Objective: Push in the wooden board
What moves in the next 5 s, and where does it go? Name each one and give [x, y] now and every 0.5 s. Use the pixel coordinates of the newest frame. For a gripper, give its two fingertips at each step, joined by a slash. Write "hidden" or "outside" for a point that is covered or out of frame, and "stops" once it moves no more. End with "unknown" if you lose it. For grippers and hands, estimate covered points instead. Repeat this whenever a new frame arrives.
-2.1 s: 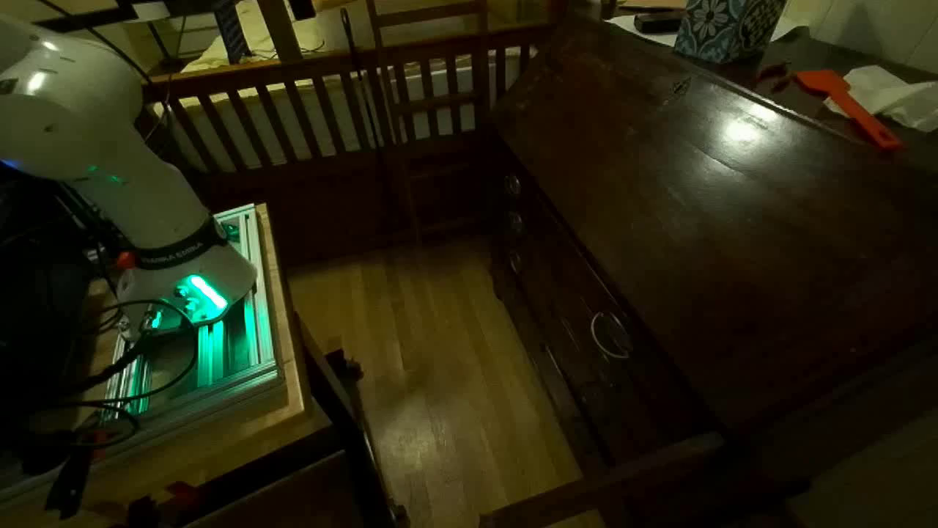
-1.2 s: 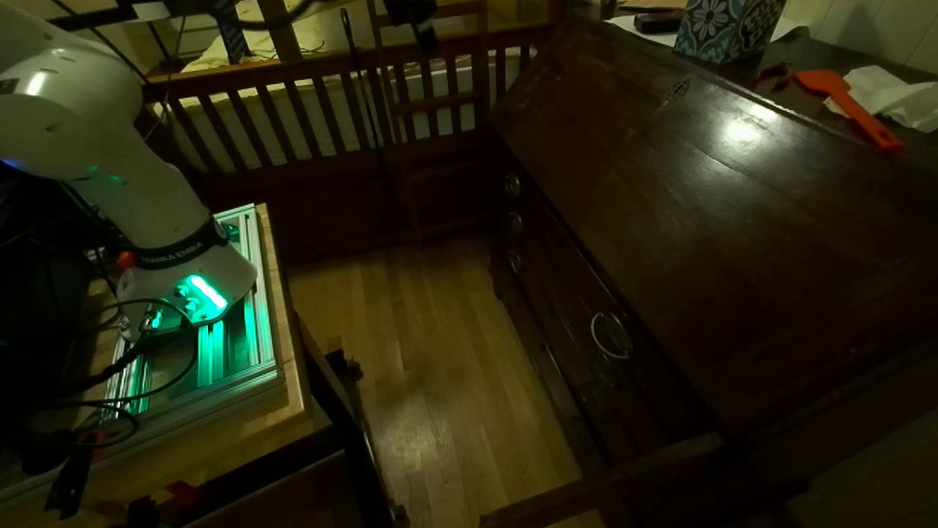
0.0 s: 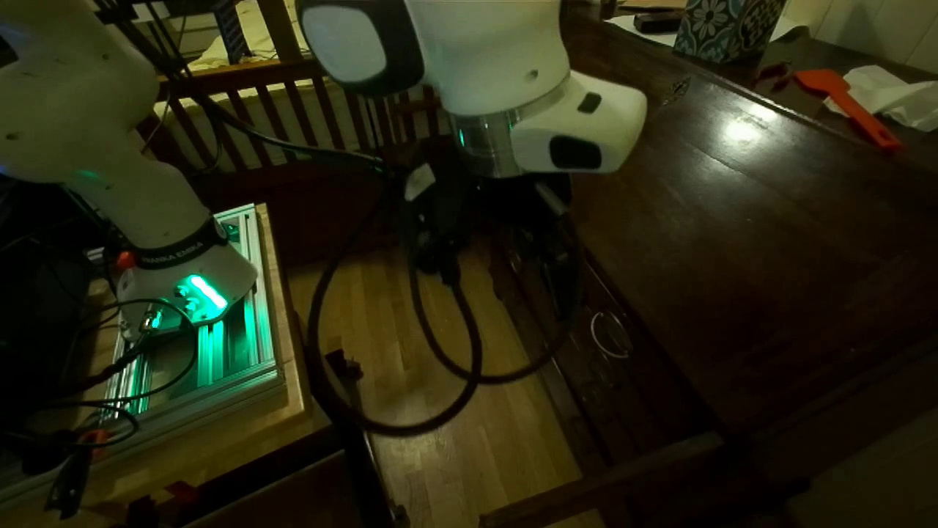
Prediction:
gripper: [563, 317]/[531, 263] [555, 342]/[528, 284] [555, 385]/[528, 320] [565, 465]/[540, 392] [591, 505]/[566, 430] [595, 508]/[568, 434] outside/[557, 462] outside/[545, 488] outside/[530, 506] outside/[525, 511] outside/[523, 501]

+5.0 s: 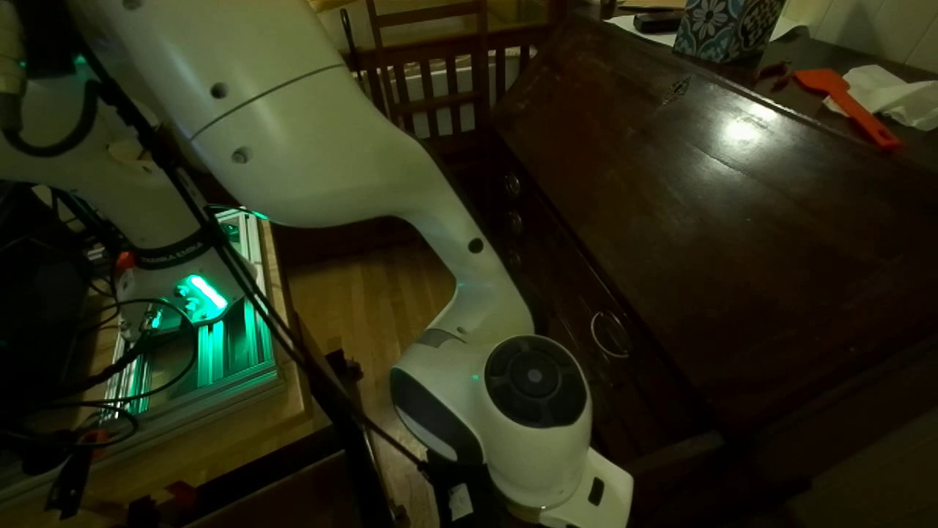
gripper: outside/[523, 501] outside/[527, 503] outside/[522, 505] [528, 522]/[521, 504] [534, 516]/[527, 498] [535, 511]/[528, 493] [535, 509]/[528, 491] [533, 514]/[527, 496] [534, 514]/[527, 496] [543, 514]/[536, 496] [556, 505]/[548, 488]

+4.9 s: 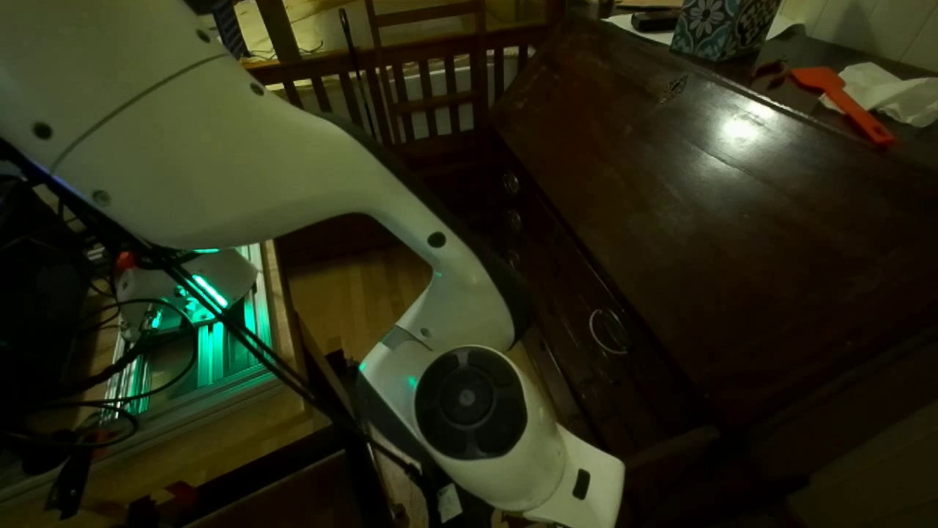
dark wooden board: [607, 483] [612, 481] [617, 478] [619, 477] stops
gripper: [552, 507]/[545, 490] [560, 502]/[552, 485] [567, 498]/[559, 481] [570, 495]/[562, 478] [573, 494]/[565, 477] [589, 485]/[566, 452] [593, 484]/[550, 430] [618, 442]/[573, 396] [614, 451]/[571, 399] [592, 527]/[556, 456] [576, 510]/[541, 444]

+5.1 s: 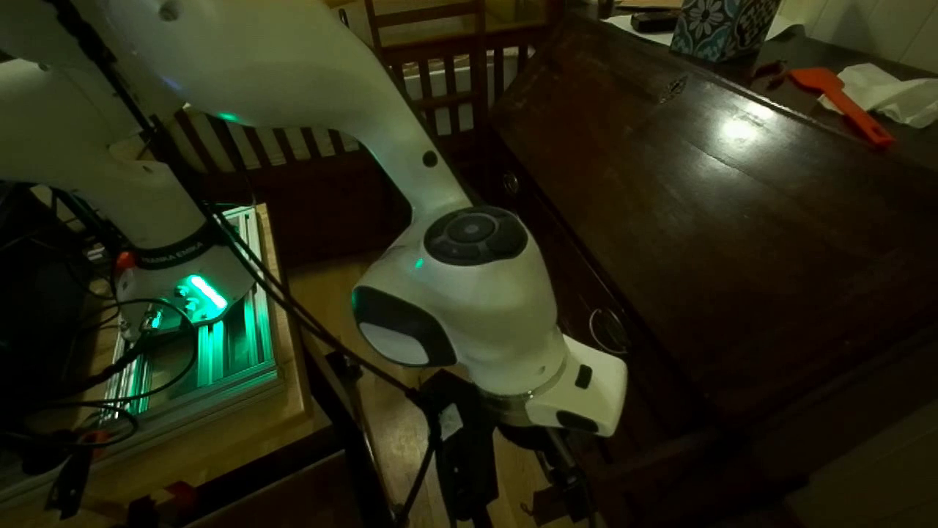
dark wooden board: [626, 475] [626, 475] [626, 475] [626, 475] [626, 475] [626, 475] [626, 475] [628, 473] [633, 469] [639, 464] [645, 457]
gripper: [574, 506]/[539, 441] [588, 489]/[550, 427] [607, 506]/[568, 442] [612, 520]/[577, 463] [600, 512]/[581, 480] [588, 502]/[577, 483] [587, 496]/[577, 479] [605, 483]/[596, 466] [615, 479]/[605, 462] [639, 470]/[628, 453] [652, 457]/[641, 441]

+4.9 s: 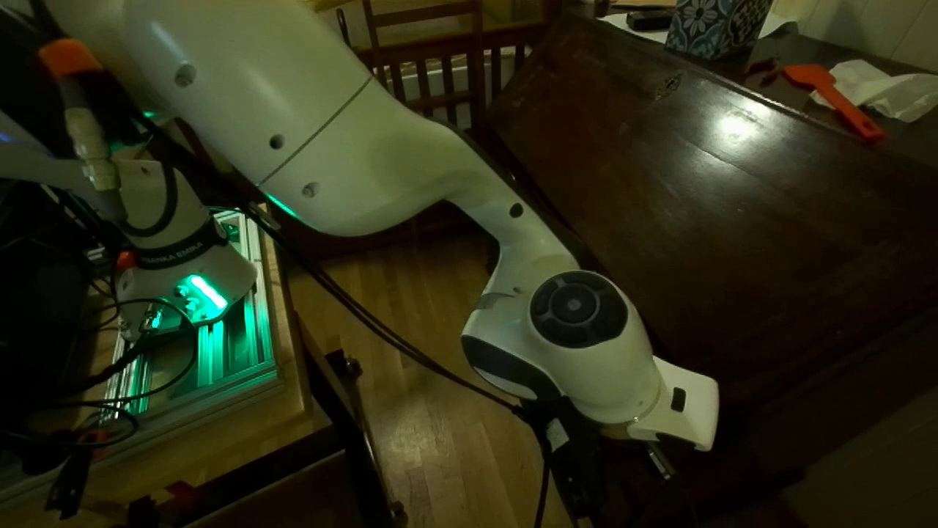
gripper: [650, 459]/[639, 443] [659, 447]/[637, 416] [638, 455]/[599, 403] [618, 471]/[581, 412] [592, 511]/[559, 440] [574, 511]/[539, 440] [563, 483]/[541, 439] [563, 451]/[558, 443] [574, 458]/[574, 457] [583, 462]/[583, 462] [600, 443]/[600, 443]

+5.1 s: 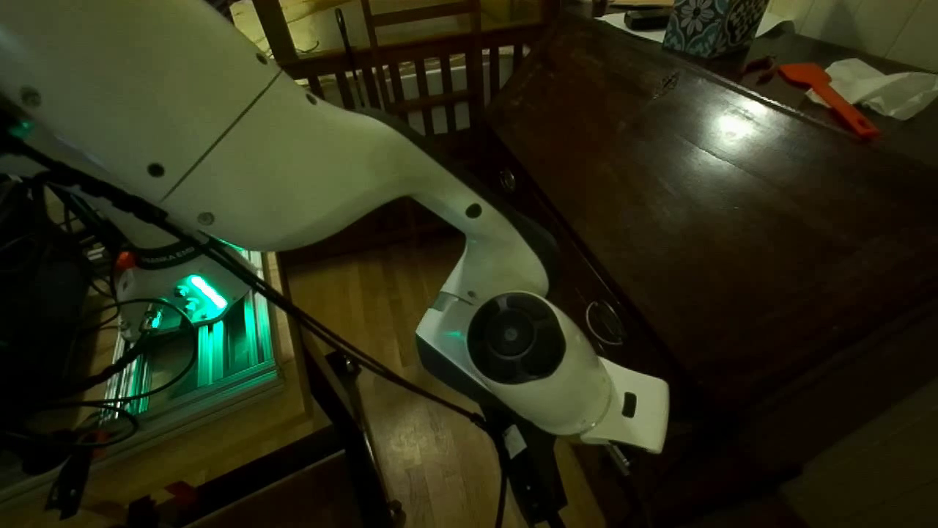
dark wooden board: [645, 453] [645, 453] [645, 453] [648, 453] [651, 452] [655, 451] [661, 449] [667, 446] stops
gripper: [607, 436]/[606, 436] [594, 454]/[594, 453] [592, 478]/[591, 477] [594, 460]/[593, 460] [600, 467]/[600, 467] [607, 457]/[607, 456] [636, 443]/[635, 442] [659, 436]/[659, 436] [673, 427]/[673, 426] [672, 431]/[672, 431] outside/[630, 519]

